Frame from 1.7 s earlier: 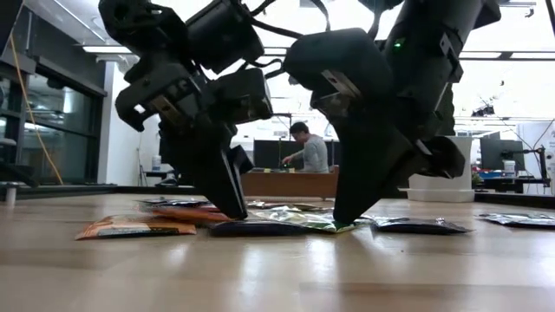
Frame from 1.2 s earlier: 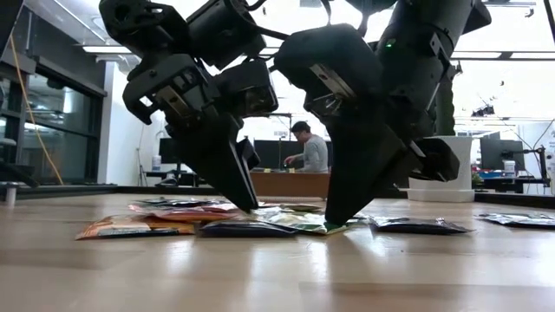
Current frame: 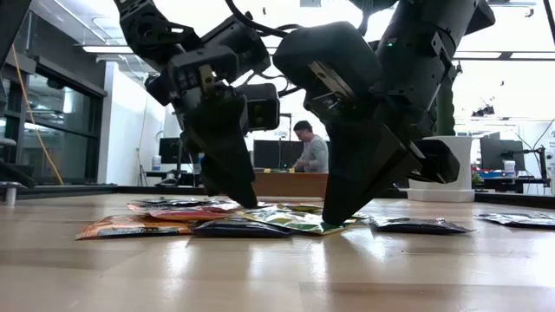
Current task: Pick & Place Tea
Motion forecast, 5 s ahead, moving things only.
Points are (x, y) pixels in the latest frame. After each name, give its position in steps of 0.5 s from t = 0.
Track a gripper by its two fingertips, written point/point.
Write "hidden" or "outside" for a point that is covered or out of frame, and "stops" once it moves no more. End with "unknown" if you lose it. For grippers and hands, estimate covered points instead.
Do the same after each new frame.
green tea packet A: (297, 222) (294, 221) (290, 220) (280, 219) (277, 218) (278, 217) (279, 217) (272, 186) (264, 147) (261, 130) (267, 146)
orange tea packet: (134, 228) (133, 228) (131, 228) (126, 228) (124, 228) stops
black tea packet: (241, 228) (237, 228) (233, 228) (225, 227) (221, 226) stops
red tea packet: (193, 214) (191, 214) (189, 213) (183, 212) stops
robot's left gripper: (253, 206)/(252, 181) (259, 219)/(266, 193) (252, 217)/(258, 185) (258, 215)/(265, 183) (261, 209)/(263, 199) (261, 204)/(261, 204) (263, 203)/(263, 203) (271, 146)/(271, 146) (254, 114)/(254, 114) (257, 109)/(257, 109) (267, 134)/(267, 134)
robot's right gripper: (351, 251)/(351, 251) (348, 249)/(348, 249) (343, 247)/(343, 247) (325, 240)/(325, 240) (324, 240)/(324, 240) (322, 238)/(322, 238) (316, 147)/(316, 147) (339, 72)/(339, 72) (445, 75)/(445, 75) (477, 84)/(477, 84) (483, 132)/(483, 132)

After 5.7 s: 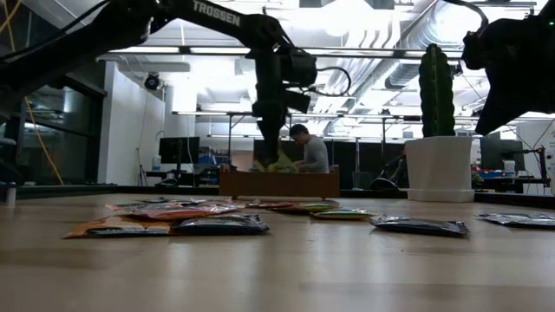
green tea packet A: (276, 168) (278, 171) (279, 173) (279, 173) (279, 173) (280, 174) (280, 174) (280, 175) (279, 176) stops
robot's left gripper: (273, 152)/(273, 152) (275, 150)/(274, 150) (273, 147)/(272, 150) (291, 140)/(291, 140) (300, 149)/(300, 149) (295, 150)/(295, 150) (292, 162)/(292, 162) (286, 163)/(286, 163) (282, 163)/(282, 163) (291, 169)/(291, 169) (288, 172)/(288, 172)

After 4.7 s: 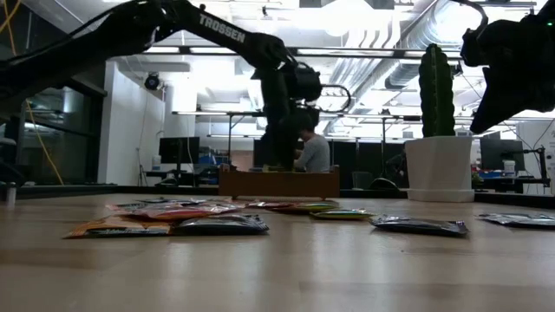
robot's left gripper: (289, 171)/(289, 171) (292, 152)/(292, 152) (296, 135)/(296, 135) (290, 103)/(290, 103) (309, 27)/(309, 27) (346, 10)/(346, 10) (341, 18)/(341, 18) (276, 98)/(276, 98) (246, 144)/(246, 144) (241, 180)/(241, 180) (257, 185)/(257, 185)
robot's right gripper: (474, 133)/(474, 133) (471, 131)/(471, 131) (418, 126)/(418, 126) (400, 147)/(400, 147) (396, 145)/(396, 146) (400, 140)/(400, 140) (419, 104)/(419, 104) (379, 104)/(379, 104) (331, 148)/(331, 148) (322, 187)/(322, 187) (325, 194)/(325, 194)

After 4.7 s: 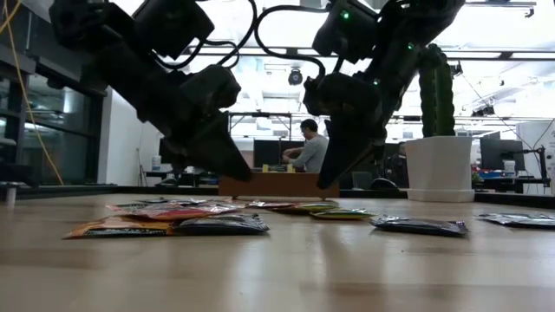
green tea packet B: (304, 208) (304, 208) (323, 209) (322, 209) (321, 209) (317, 209) (313, 209) (310, 208) (308, 208) (301, 205) (299, 196)
green tea packet C: (342, 214) (342, 214) (336, 212) (335, 212) (335, 212) (331, 212) (328, 212) (325, 212) (325, 213) (322, 214) (318, 214)
robot's left gripper: (253, 178)/(253, 178) (257, 185)/(257, 185) (257, 185)/(257, 185) (267, 202)/(269, 200) (261, 209)/(276, 190) (242, 224)/(259, 207) (250, 217)/(268, 203) (271, 224)/(289, 207) (278, 216)/(280, 215) (279, 216)/(279, 216) (282, 188)/(282, 188)
robot's right gripper: (321, 188)/(321, 188) (324, 198)/(324, 198) (329, 217)/(329, 217) (330, 219)/(330, 219) (330, 219)/(330, 219) (324, 217)/(324, 217) (319, 214)/(319, 214) (320, 214)/(320, 214) (319, 214)/(319, 214) (314, 187)/(315, 188) (349, 86)/(351, 94)

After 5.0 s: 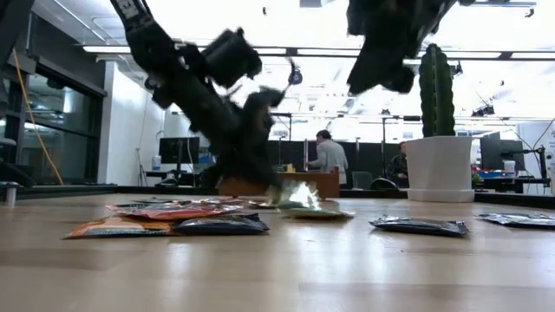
green tea packet B: (299, 196) (307, 119) (290, 108) (280, 141) (280, 155) (281, 171) stops
robot's left gripper: (282, 188)/(282, 188) (300, 97)/(300, 97) (278, 103)/(278, 103) (278, 135)/(278, 135) (276, 144)/(276, 144) (275, 160)/(275, 160) (275, 160)/(278, 157) (282, 114)/(284, 112) (274, 118)/(274, 118) (284, 149)/(284, 149) (309, 153)/(309, 153)
robot's right gripper: (349, 86)/(351, 94) (369, 56)/(370, 64) (369, 56)/(370, 64) (367, 58)/(369, 66) (368, 58)/(369, 65) (368, 58)/(370, 66) (371, 61)/(373, 68) (373, 64)/(375, 71) (383, 77)/(385, 83) (389, 106)/(392, 114) (381, 139)/(384, 146)

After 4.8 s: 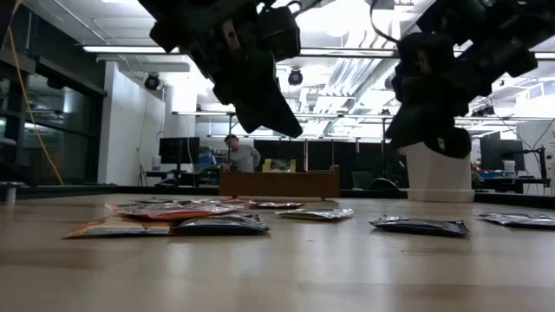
green tea packet C: (316, 214) (321, 212) (326, 210) (330, 210) (331, 210) (331, 209) (332, 207) (331, 211) (331, 206) (328, 182) (305, 138)
robot's left gripper: (300, 135)/(300, 135) (312, 172)/(312, 172) (306, 214)/(306, 214) (298, 247)/(298, 247) (298, 247)/(298, 247) (298, 247)/(298, 247) (297, 248)/(297, 248) (299, 248)/(299, 248) (280, 185)/(280, 180) (197, 122)/(195, 120) (178, 107)/(177, 101)
robot's right gripper: (386, 139)/(389, 147) (376, 157)/(380, 165) (354, 165)/(365, 182) (368, 185)/(381, 203) (369, 186)/(383, 203) (357, 181)/(370, 199) (343, 195)/(357, 215) (351, 207)/(352, 208) (357, 212)/(357, 212) (350, 179)/(350, 179) (315, 110)/(315, 110)

